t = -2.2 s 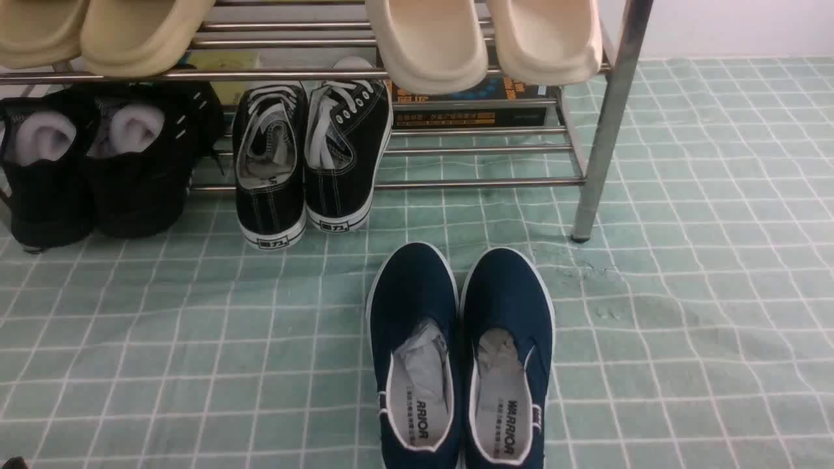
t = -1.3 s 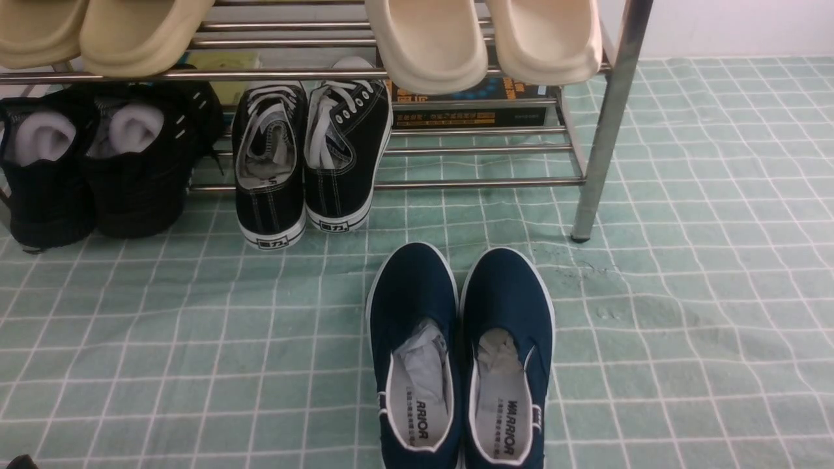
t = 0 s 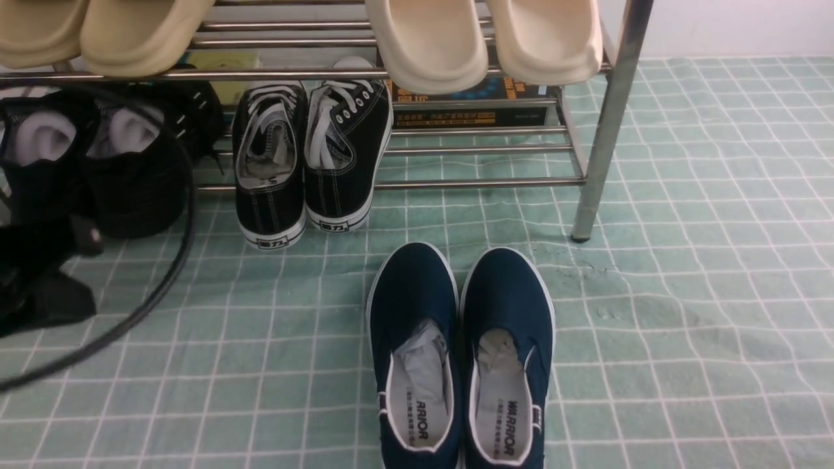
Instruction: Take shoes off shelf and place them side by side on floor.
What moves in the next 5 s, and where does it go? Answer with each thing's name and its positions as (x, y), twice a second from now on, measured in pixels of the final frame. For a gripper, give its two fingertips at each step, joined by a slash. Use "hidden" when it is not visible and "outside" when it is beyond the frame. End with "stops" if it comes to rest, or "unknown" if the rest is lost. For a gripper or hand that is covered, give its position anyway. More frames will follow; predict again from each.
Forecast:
black canvas sneaker with white laces: (270, 162) (270, 162) (270, 162) (269, 165) (255, 201) (208, 300) (171, 329) (159, 348) (186, 351) (184, 357) (181, 358)
robot's left gripper: (80, 309)/(81, 309) (177, 198)/(211, 186) (215, 163)/(258, 150) (242, 187)/(258, 183) (218, 205)/(219, 205) (143, 349)/(144, 349) (125, 380)/(126, 379) (87, 374)/(88, 373) (124, 382)/(125, 382) (123, 381)/(135, 377) (60, 359)/(108, 339)

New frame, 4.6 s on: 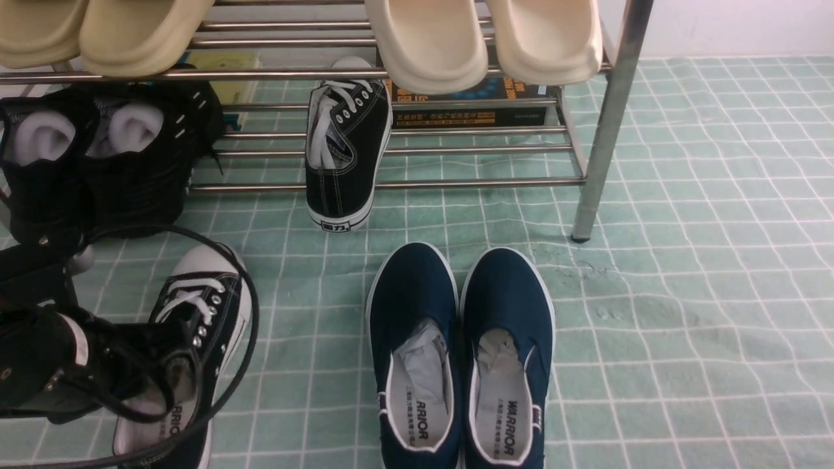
black canvas sneaker with white laces: (347, 149) (347, 149) (347, 149) (347, 149) (347, 149) (347, 149) (347, 149) (349, 152) (339, 167) (306, 209) (310, 245)
robot's left gripper: (116, 383)/(140, 375) (46, 344)/(83, 330) outside outside outside outside outside outside stops
robot's right gripper: outside outside outside outside (697, 308)/(699, 308) (404, 214)/(415, 211) (295, 190)/(335, 178) (314, 192)/(339, 183) (314, 159)/(325, 156) (295, 214)/(307, 210) (292, 288)/(304, 279)

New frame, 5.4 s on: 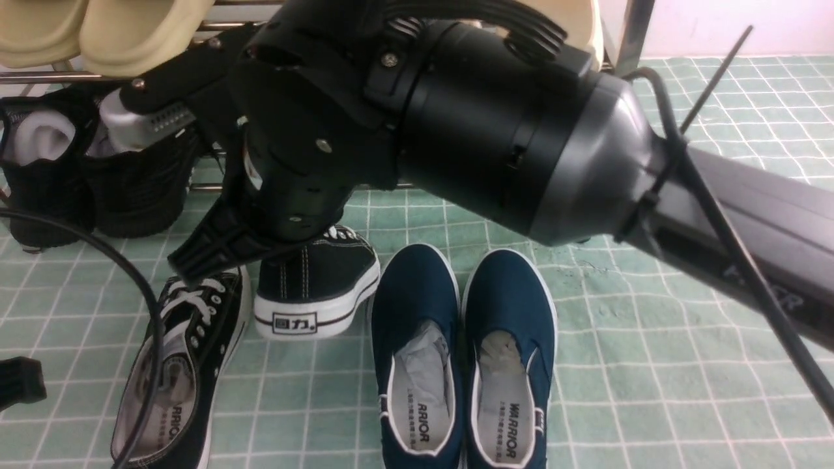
black canvas sneaker with white laces: (313, 274) (292, 275) (317, 340) (314, 356) stops
robot's right gripper: (266, 239)/(278, 231) (245, 236)/(257, 228) (263, 371)/(275, 364) (126, 409)/(198, 381) (181, 140)/(224, 127) (652, 139)/(652, 139) (715, 356)/(715, 355) (702, 350)/(703, 348) (701, 351)/(703, 348) (770, 352)/(773, 347) outside

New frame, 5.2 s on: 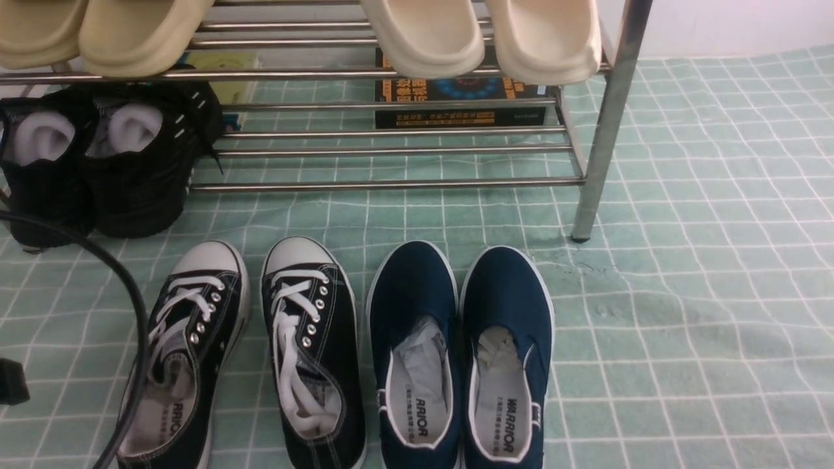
robot's left gripper: outside outside outside outside (18, 413)/(18, 413) (32, 437)/(34, 437) (34, 440)/(38, 440) outside outside outside outside

